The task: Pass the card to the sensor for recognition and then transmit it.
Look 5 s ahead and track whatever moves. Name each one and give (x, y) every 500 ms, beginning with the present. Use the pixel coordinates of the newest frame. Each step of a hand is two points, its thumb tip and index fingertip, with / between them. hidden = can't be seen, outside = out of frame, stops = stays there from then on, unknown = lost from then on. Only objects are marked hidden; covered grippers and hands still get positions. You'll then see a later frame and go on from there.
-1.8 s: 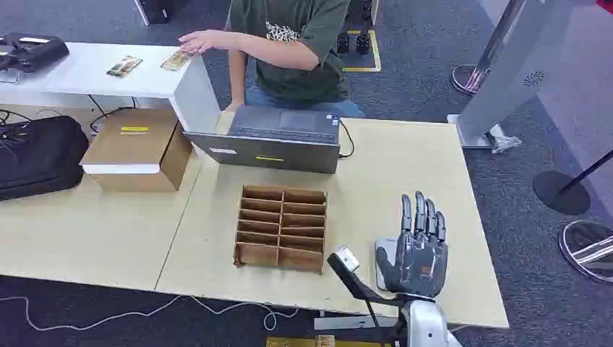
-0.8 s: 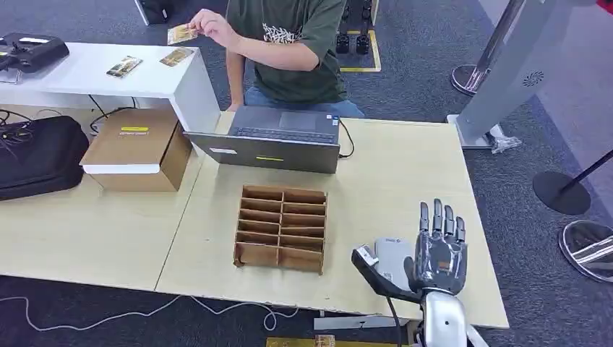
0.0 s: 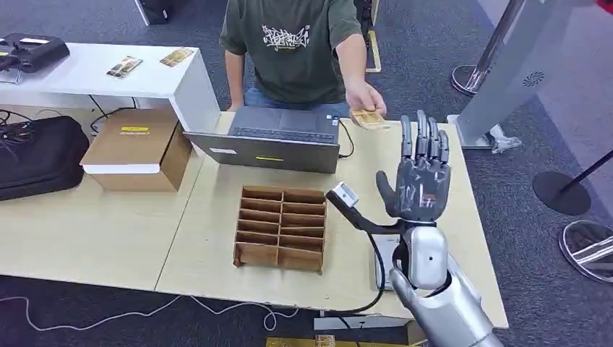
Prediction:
yellow printed card: (369, 119) (358, 127) (351, 126) (350, 120) hidden hidden (370, 143) (406, 183) (442, 227) (450, 241) (436, 246)
robot hand: (380, 173)/(405, 117) (353, 137)/(371, 75) (347, 137)/(360, 73) (344, 128)/(351, 89) (345, 119)/(347, 102) (355, 129)/(358, 114) (370, 147)/(375, 131) (408, 187)/(415, 173) (443, 232)/(451, 219) (454, 245)/(462, 232) (440, 250)/(447, 237)
human hand on the right: (368, 109)/(380, 115) (359, 123)/(369, 125) (353, 120)/(363, 123) (348, 113)/(359, 118) (345, 109)/(356, 113) (343, 113)/(352, 118) (340, 120)/(346, 127) stops

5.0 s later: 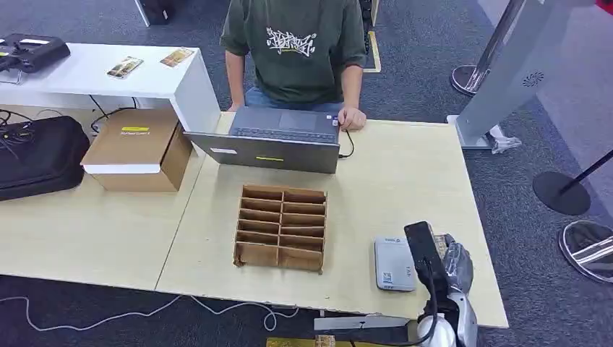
yellow printed card: (436, 246) (418, 250) (403, 253) (400, 252) (417, 229) (433, 206) (506, 143) hidden hidden hidden (190, 45)
robot hand: (440, 250)/(447, 237) (422, 253)/(429, 240) (408, 256)/(414, 243) (410, 253)/(418, 239) (420, 231)/(429, 219) (430, 208)/(439, 198) (501, 142)/(515, 134) (375, 112)/(376, 101) (312, 104)/(308, 91) (311, 102)/(306, 81) (314, 111)/(306, 63)
human hand on the right: (340, 120)/(345, 127) (340, 120)/(345, 127) (340, 120)/(345, 128) (343, 119)/(348, 127) (361, 114)/(366, 121) (379, 108)/(384, 114) (395, 111)/(398, 117) (381, 102)/(390, 117) (332, 90)/(333, 99) (293, 76)/(290, 82) (199, 40)/(197, 37)

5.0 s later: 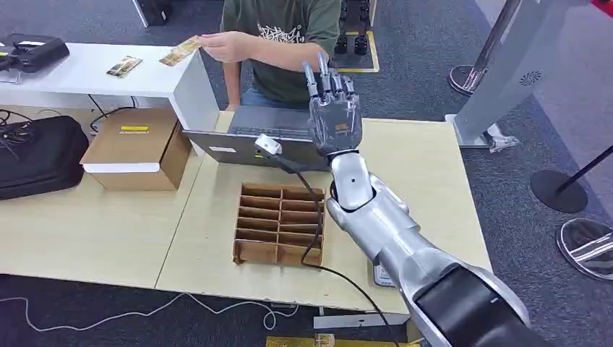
yellow printed card: (190, 45) (174, 59) stops
robot hand: (314, 111)/(306, 63) (324, 128)/(329, 68) (372, 151)/(394, 98) (403, 193)/(423, 140) (409, 237)/(429, 183) (377, 254)/(391, 200) (345, 271)/(354, 216) (316, 284)/(319, 228) (298, 280)/(296, 224) (279, 276)/(273, 221) (264, 272)/(254, 217)
human hand on the right: (199, 40)/(197, 37) (201, 42)/(193, 36) (324, 110)/(329, 117) outside outside outside outside outside outside outside outside

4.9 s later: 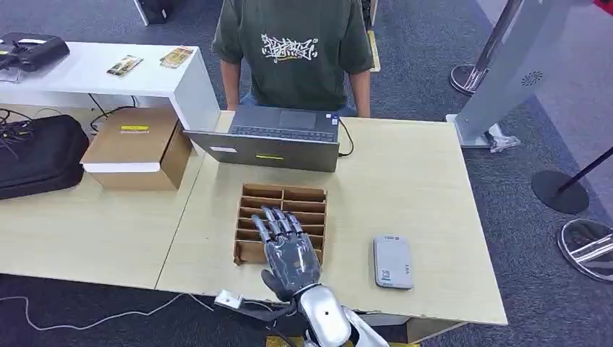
robot hand: (264, 272)/(255, 218) (260, 269)/(249, 216) (256, 267)/(244, 214) (254, 264)/(242, 211) (255, 261)/(244, 209) (259, 260)/(251, 208) (264, 259)/(258, 207) (267, 258)/(262, 207) (265, 262)/(260, 210) (264, 256)/(260, 205) (265, 256)/(261, 203)
human hand on the left: outside outside outside outside outside outside outside (303, 103)/(292, 119) (303, 102)/(293, 118) (304, 102)/(293, 118) (298, 98)/(293, 106)

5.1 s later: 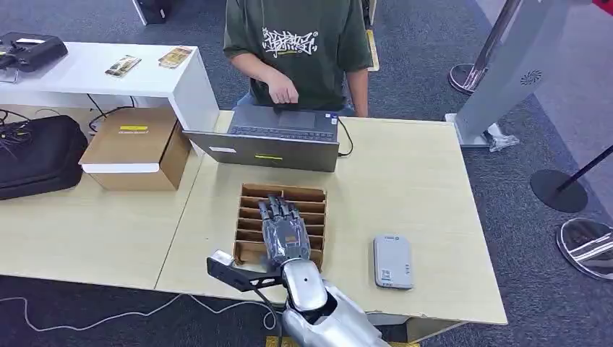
thin printed card: hidden hidden hidden hidden hidden (257, 246) (272, 215) (309, 181) (329, 149) (332, 110) (334, 71)
robot hand: (265, 257)/(262, 203) (261, 263)/(254, 207) (260, 268)/(251, 214) (260, 264)/(252, 218) (261, 255)/(257, 228) (262, 248)/(260, 234) (280, 217)/(281, 204) (326, 186)/(328, 175) (349, 157)/(353, 147) (351, 122)/(356, 110) (352, 87)/(360, 73)
human hand on the right: outside outside outside outside outside outside outside (385, 63)/(380, 70) (380, 62)/(375, 69) (371, 60)/(366, 68) (362, 57)/(357, 67)
human hand on the left: (297, 97)/(293, 103) (300, 100)/(296, 111) (300, 103)/(293, 115) (301, 103)/(292, 116) (283, 104)/(274, 113) (252, 107)/(243, 112) outside outside outside outside outside

